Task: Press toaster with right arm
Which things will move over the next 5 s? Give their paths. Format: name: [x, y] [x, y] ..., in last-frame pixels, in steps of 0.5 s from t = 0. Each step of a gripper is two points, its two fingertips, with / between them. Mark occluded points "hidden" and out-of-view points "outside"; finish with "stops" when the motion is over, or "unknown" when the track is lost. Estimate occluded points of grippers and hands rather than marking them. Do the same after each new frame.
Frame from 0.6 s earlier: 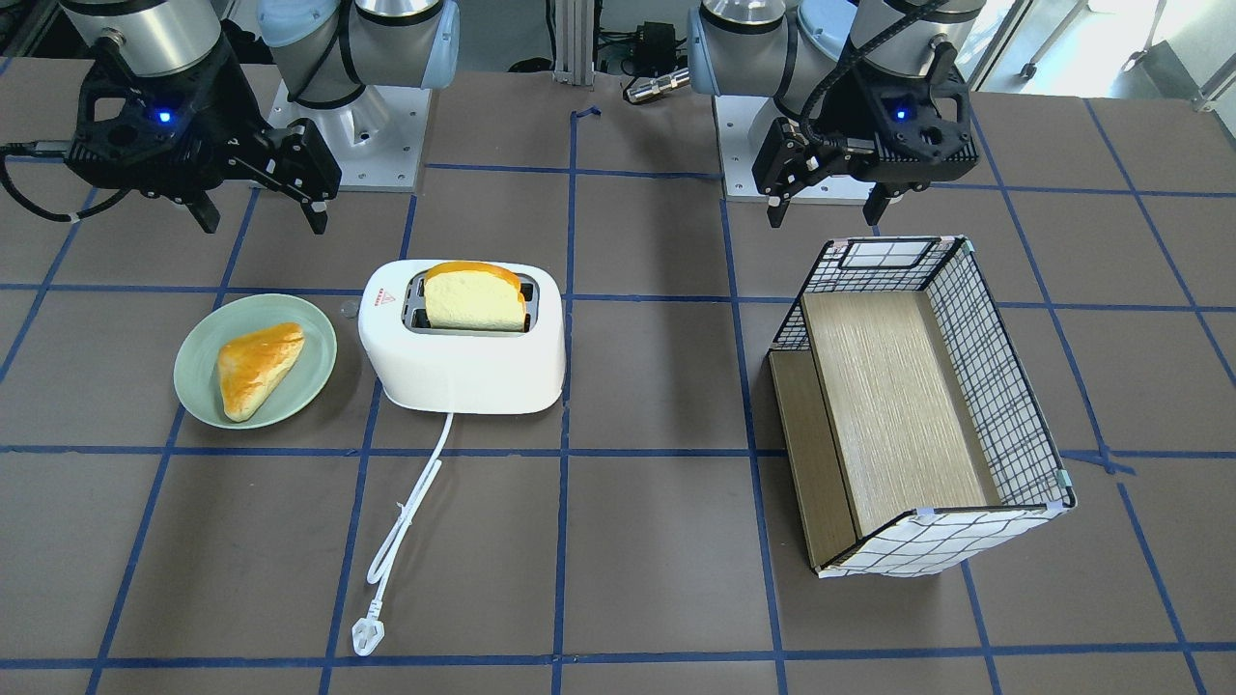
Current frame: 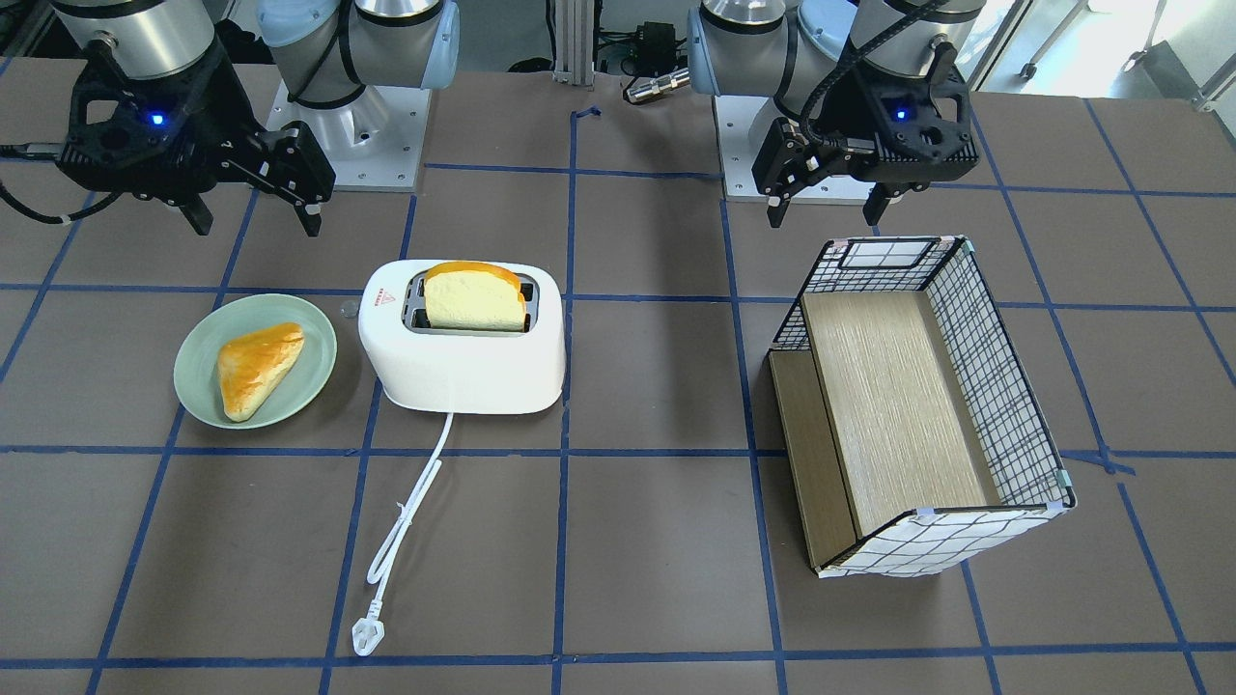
robot's right gripper: [314, 232]/[214, 230] [310, 234]/[210, 232] [308, 238]/[210, 235] [295, 242]/[225, 239] [255, 249]/[254, 249] [298, 272]/[298, 272] [326, 285]/[326, 285] [336, 287]/[335, 287] [342, 291]/[341, 291] [352, 293]/[352, 293] [358, 296]/[358, 296]

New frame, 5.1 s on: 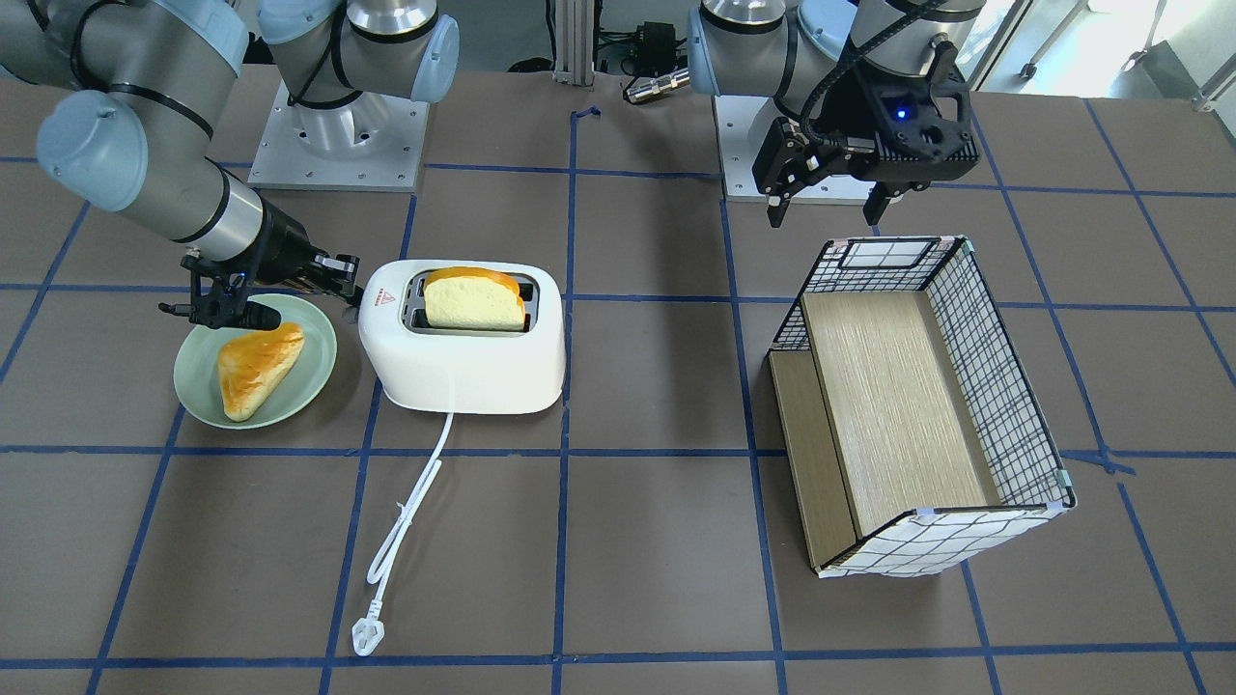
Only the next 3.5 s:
robot's right gripper: [359, 297]/[359, 297] [359, 306]/[359, 306] [360, 309]/[360, 308] [358, 311]/[358, 310] [330, 299]/[330, 299] [302, 280]/[269, 274] [262, 258]/[180, 241] [290, 248]/[202, 226]

